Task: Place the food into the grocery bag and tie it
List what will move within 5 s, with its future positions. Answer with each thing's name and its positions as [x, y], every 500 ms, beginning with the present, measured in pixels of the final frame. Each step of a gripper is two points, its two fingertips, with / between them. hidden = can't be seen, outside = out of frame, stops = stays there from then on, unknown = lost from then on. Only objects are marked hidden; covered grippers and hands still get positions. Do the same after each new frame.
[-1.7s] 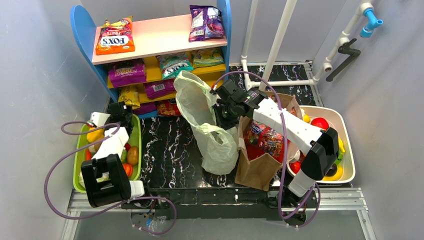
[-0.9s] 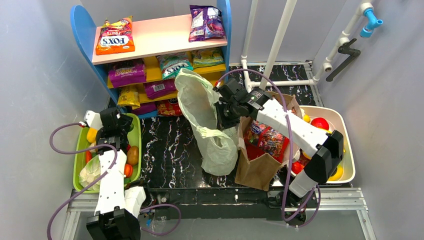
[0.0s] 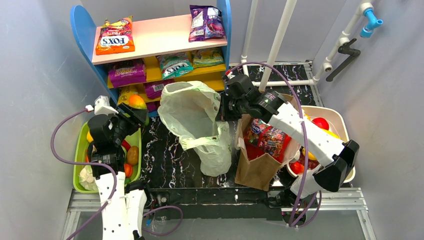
orange-green mango: [138, 107] [154, 101] [184, 101] [202, 126] hidden hidden hidden hidden hidden hidden hidden
robot's left gripper: [137, 117]/[146, 110] [153, 107]/[161, 108] [181, 105]/[188, 107] [177, 101]/[191, 103] [177, 102]/[191, 103] [162, 109]/[179, 107] [137, 119]/[158, 111] [121, 128]/[143, 119] [116, 153]/[132, 138] [118, 173]/[127, 153] [122, 181]/[126, 160]

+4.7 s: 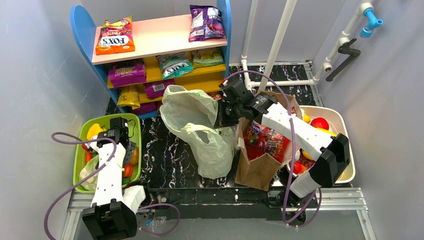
small orange pumpkin: [124, 170] [124, 170] [124, 170] [123, 169] [119, 162] hidden [126, 124] [139, 111] [159, 99] [183, 103] [197, 107]
robot's left gripper: [119, 176]/[128, 155] [122, 181]/[126, 160] [122, 180]/[125, 161] [123, 174]/[124, 164] [120, 170]/[122, 160] [113, 154]/[118, 143] [118, 136]/[126, 128] [135, 120]/[143, 115] [151, 103]/[158, 102] [178, 105]/[183, 108] [191, 109]/[197, 113]

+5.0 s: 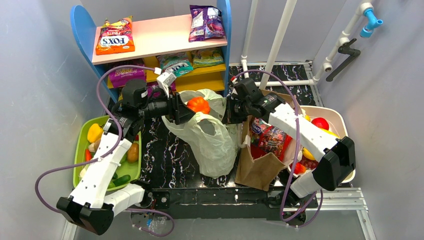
small orange pumpkin: [198, 107] [200, 112] [203, 124] [205, 131] hidden hidden [207, 135] [209, 133] stops
robot's left gripper: [192, 110]/[198, 114] [191, 111]/[203, 118] [179, 105]/[196, 110] [156, 124]/[177, 122] [158, 134]/[176, 127] [165, 130]/[177, 119] [181, 125]/[182, 124] [203, 118]/[203, 118] [197, 117]/[198, 117] [194, 121]/[195, 121] [194, 121]/[194, 121]
robot's right gripper: [222, 123]/[222, 123] [222, 122]/[222, 122] [223, 123]/[223, 123] [223, 124]/[223, 124] [222, 125]/[222, 125] [222, 125]/[222, 125] [222, 126]/[222, 126] [211, 127]/[211, 127] [212, 127]/[212, 127] [212, 121]/[226, 119] [238, 104]/[255, 103]

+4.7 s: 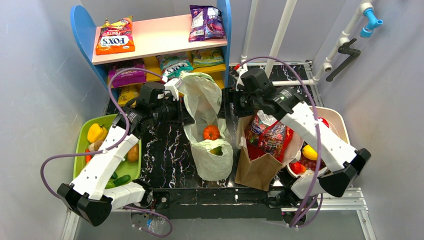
yellow lemon: [312, 152] [312, 152] [312, 152] [312, 152] [312, 152] [312, 152] [312, 152] [312, 152] [312, 152] [315, 141] [313, 122]
robot's right gripper: [218, 116]/[233, 113] [261, 93]/[279, 96] [301, 104]/[317, 117] [310, 122]/[321, 139] [310, 115]/[324, 130] [328, 116]/[339, 134] [323, 135]/[330, 153] [312, 137]/[319, 154] [303, 141]/[311, 158] [308, 138]/[314, 150] [314, 115]/[321, 128]

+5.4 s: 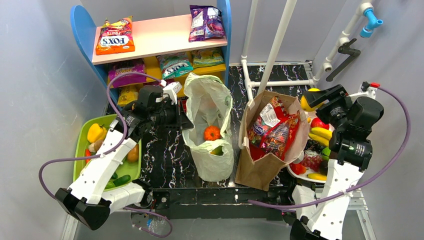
yellow lemon: [311, 100] [274, 94] [236, 99] [217, 107] [213, 112] hidden hidden hidden hidden hidden hidden
robot's right gripper: [307, 93]/[315, 102] [267, 85]/[273, 88] [225, 98]/[233, 98] [208, 104]/[218, 103] [205, 107]/[219, 104] [215, 105]/[230, 102] [267, 96]/[287, 99] [303, 102]/[321, 113] [328, 114]/[339, 132] [329, 138]/[336, 155] [327, 147]/[332, 163]

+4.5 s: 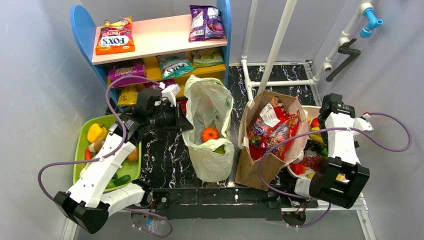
round green fruit: [330, 154] hidden hidden hidden hidden [326, 149] [322, 145] stops
robot's right gripper: [329, 139]/[335, 156] [327, 147]/[332, 163] [336, 149]/[337, 165] [336, 151]/[337, 166] [335, 152]/[337, 166] [329, 145]/[331, 160] [325, 139]/[328, 154] [327, 130]/[329, 140] [327, 135]/[331, 152] [325, 139]/[330, 157] [326, 143]/[329, 154]

